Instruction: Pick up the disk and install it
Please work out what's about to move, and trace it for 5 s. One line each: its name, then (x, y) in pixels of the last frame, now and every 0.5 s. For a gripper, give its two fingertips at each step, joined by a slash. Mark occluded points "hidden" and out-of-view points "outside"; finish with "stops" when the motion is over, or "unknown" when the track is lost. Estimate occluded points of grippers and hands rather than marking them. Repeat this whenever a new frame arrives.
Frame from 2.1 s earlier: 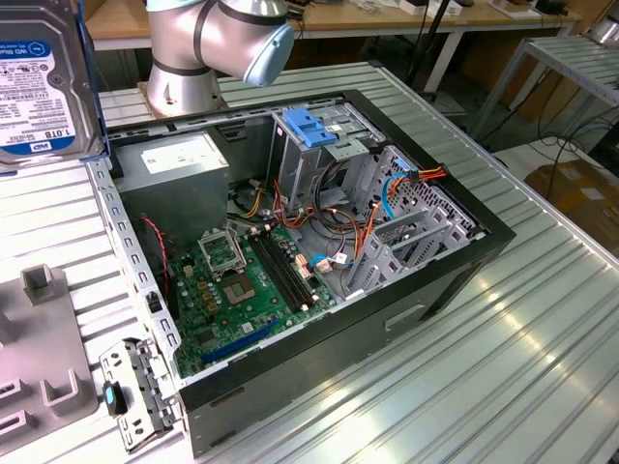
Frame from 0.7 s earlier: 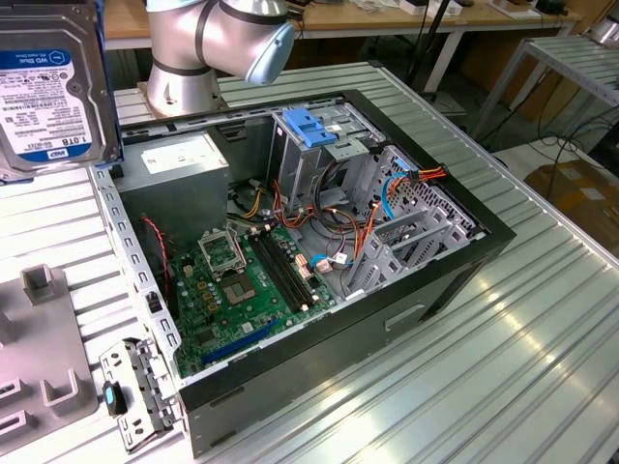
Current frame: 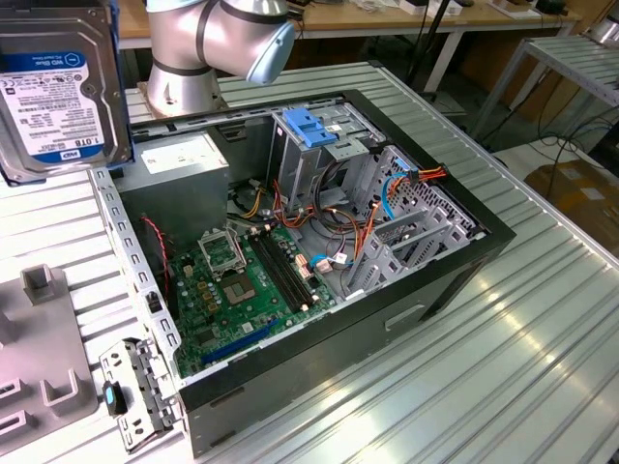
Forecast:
hard disk in blue caddy: (54, 93) (69, 92) (84, 91) (98, 90) (115, 88) (133, 85) (150, 84) (164, 83) (176, 82) (188, 81) (199, 80)
gripper: outside (14, 54)/(19, 74) (29, 54)/(35, 74) (44, 54)/(51, 73) (68, 52)/(75, 71) (93, 51)/(102, 69) (112, 49)/(121, 67) (130, 48)/(140, 65) (150, 47)/(161, 64) (167, 46)/(177, 62) (177, 45)/(188, 62)

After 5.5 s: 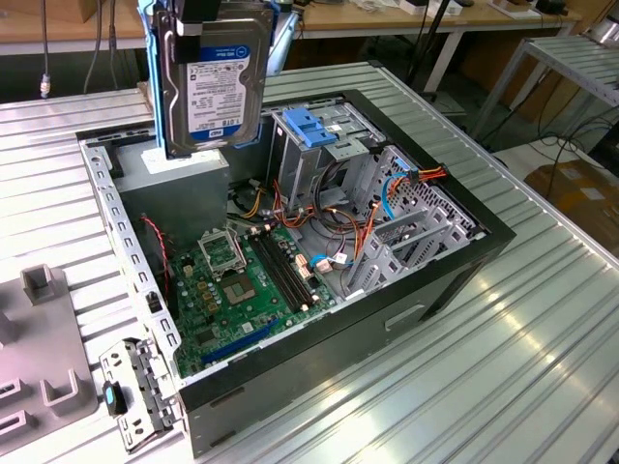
hard disk in blue caddy: (211, 79) (212, 80) (213, 81) (215, 82) (217, 85) (223, 92) (231, 101) (239, 110) (245, 116) (249, 120) (253, 123)
gripper: (179, 45)/(190, 61) (180, 45)/(191, 61) (181, 47)/(193, 63) (183, 48)/(194, 65) (185, 50)/(196, 66) (188, 53)/(199, 70) (199, 68)/(212, 86) (209, 77)/(222, 96) (214, 83)/(227, 102) (217, 86)/(231, 106) (220, 89)/(234, 109)

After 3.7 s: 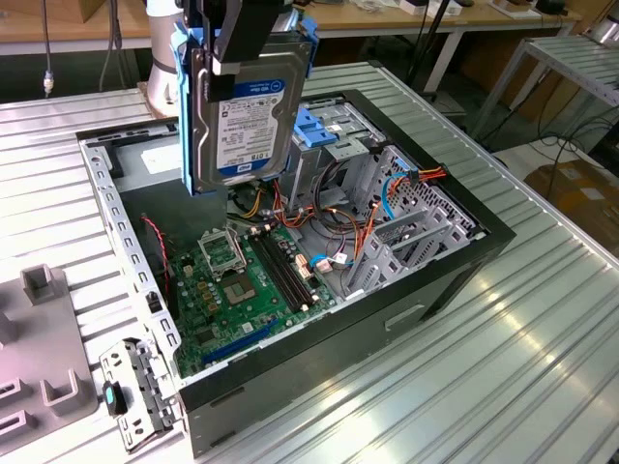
hard disk in blue caddy: (243, 114) (247, 118) (251, 121) (254, 125) (258, 129) (263, 131) (268, 132) (270, 132) (271, 132) (274, 133) (289, 135)
gripper: (211, 80)/(224, 99) (215, 84)/(229, 104) (218, 88)/(232, 107) (222, 91)/(236, 111) (226, 95)/(240, 115) (230, 98)/(245, 118) (236, 99)/(251, 119) (238, 99)/(253, 119) (238, 98)/(253, 119) (238, 99)/(253, 119) (254, 97)/(269, 117)

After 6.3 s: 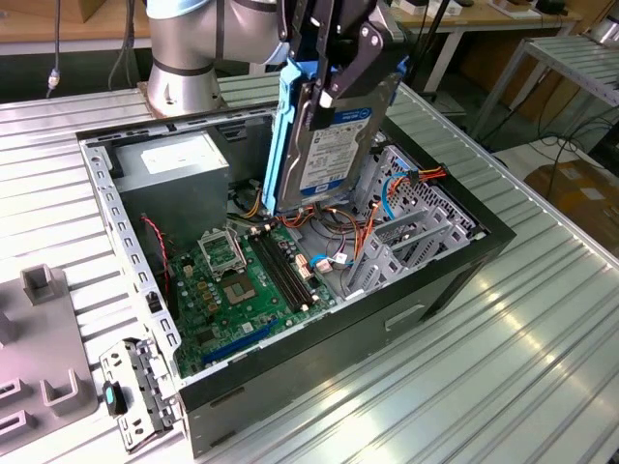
hard disk in blue caddy: (328, 139) (336, 145) (348, 147) (361, 148) (369, 157) (380, 162) (390, 163) (400, 163) (409, 166) (415, 169) (422, 171)
gripper: (302, 103)/(318, 122) (315, 115)/(332, 134) (332, 114)/(349, 133) (342, 116)/(359, 135) (351, 126)/(368, 145) (363, 132)/(381, 151) (376, 134)/(394, 152) (387, 134)/(405, 152) (394, 138)/(411, 155) (402, 142)/(419, 159) (409, 145)/(427, 163)

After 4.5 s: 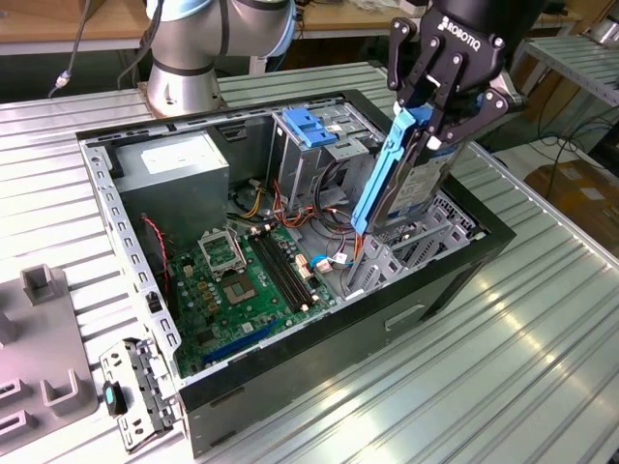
hard disk in blue caddy: (415, 169) (422, 171) (432, 172) (442, 171) (441, 174) (439, 176) (438, 178) (436, 182) (434, 186) (431, 191) (429, 195)
gripper: (402, 142)/(419, 159) (409, 145)/(427, 163) (422, 144)/(439, 162) (431, 145)/(449, 162) (429, 150)/(447, 167) (428, 150)/(445, 167) (427, 152)/(444, 169) (426, 155)/(443, 172) (424, 158)/(442, 175) (423, 162)/(440, 179) (419, 170)/(436, 187)

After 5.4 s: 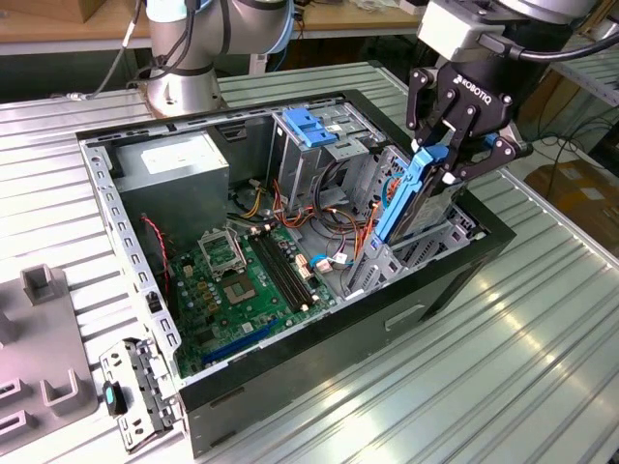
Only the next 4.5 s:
hard disk in blue caddy: (427, 199) (418, 215) (396, 253) stops
gripper: (418, 172)/(434, 189) (418, 172)/(435, 190) (416, 171)/(436, 192) (417, 186)/(425, 194) (423, 194)/(424, 194) (426, 196)/(426, 197) (426, 196)/(426, 197) (426, 196)/(426, 197) (427, 196)/(428, 196) (433, 194)/(434, 194)

